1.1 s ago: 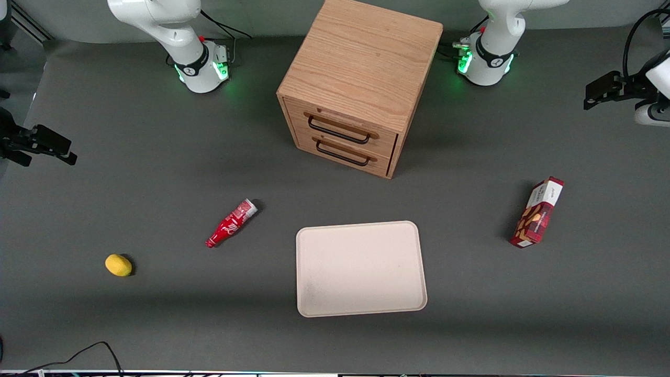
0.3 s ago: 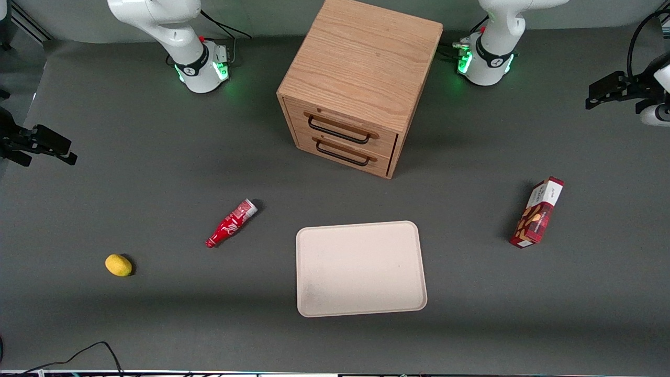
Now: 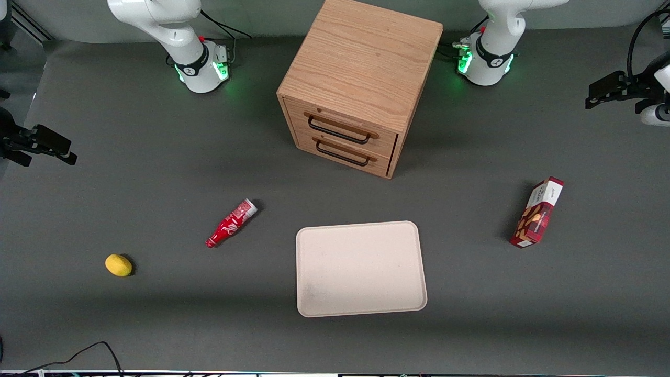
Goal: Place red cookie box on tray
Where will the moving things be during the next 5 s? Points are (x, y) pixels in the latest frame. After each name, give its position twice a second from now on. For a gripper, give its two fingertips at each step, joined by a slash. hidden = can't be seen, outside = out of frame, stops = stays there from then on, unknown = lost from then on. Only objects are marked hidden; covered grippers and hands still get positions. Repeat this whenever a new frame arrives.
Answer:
red cookie box: (537, 213) (537, 213) (537, 213) (537, 213) (537, 213) (537, 213) (537, 213) (542, 213) (565, 198) (555, 195) (504, 218)
gripper: (586, 106)/(632, 110) (589, 105)/(636, 109) (618, 112)/(668, 121) (606, 153)/(644, 172) (557, 190)/(586, 206) (536, 198)/(563, 213) (529, 206)/(548, 215) (535, 210)/(542, 214) (561, 199)/(568, 202) (553, 166)/(561, 167) (470, 180)/(478, 179)

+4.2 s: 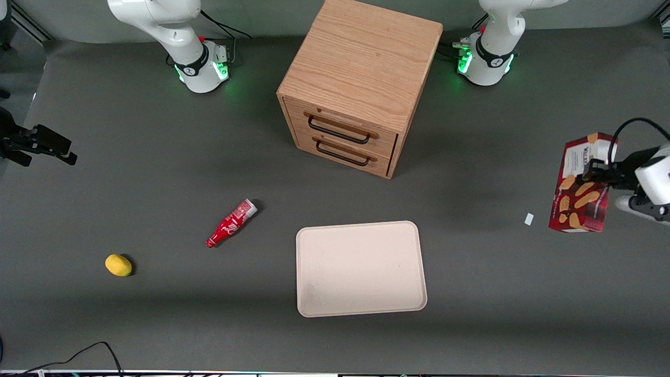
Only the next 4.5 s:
red cookie box: (583, 183) (532, 206) (481, 228) (433, 250) (421, 259) (416, 261) stops
gripper: (577, 181)/(584, 184) (510, 161)/(518, 161) (447, 209)/(455, 208) (428, 247)/(434, 246) (411, 257)/(417, 257) (406, 259)/(421, 258) (403, 257)/(434, 253) (440, 215)/(478, 208) (566, 133)/(614, 132) (593, 101)/(640, 101)

